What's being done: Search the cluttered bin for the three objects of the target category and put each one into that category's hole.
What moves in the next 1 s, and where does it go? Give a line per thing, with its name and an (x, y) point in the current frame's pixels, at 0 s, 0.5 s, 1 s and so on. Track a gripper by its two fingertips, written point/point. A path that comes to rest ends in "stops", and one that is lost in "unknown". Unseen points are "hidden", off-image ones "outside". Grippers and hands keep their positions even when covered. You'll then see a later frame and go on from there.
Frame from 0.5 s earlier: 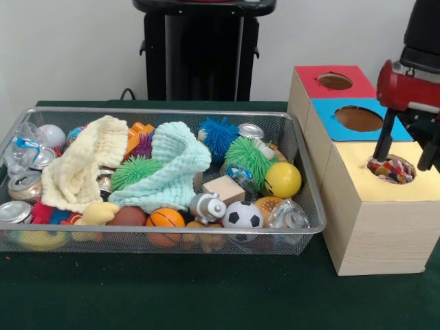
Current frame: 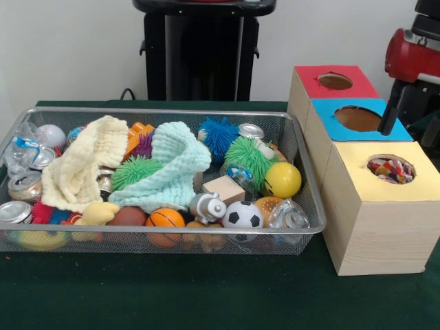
gripper: (419, 144)/(386, 136) (410, 139)/(376, 130) (372, 129)/(336, 118)

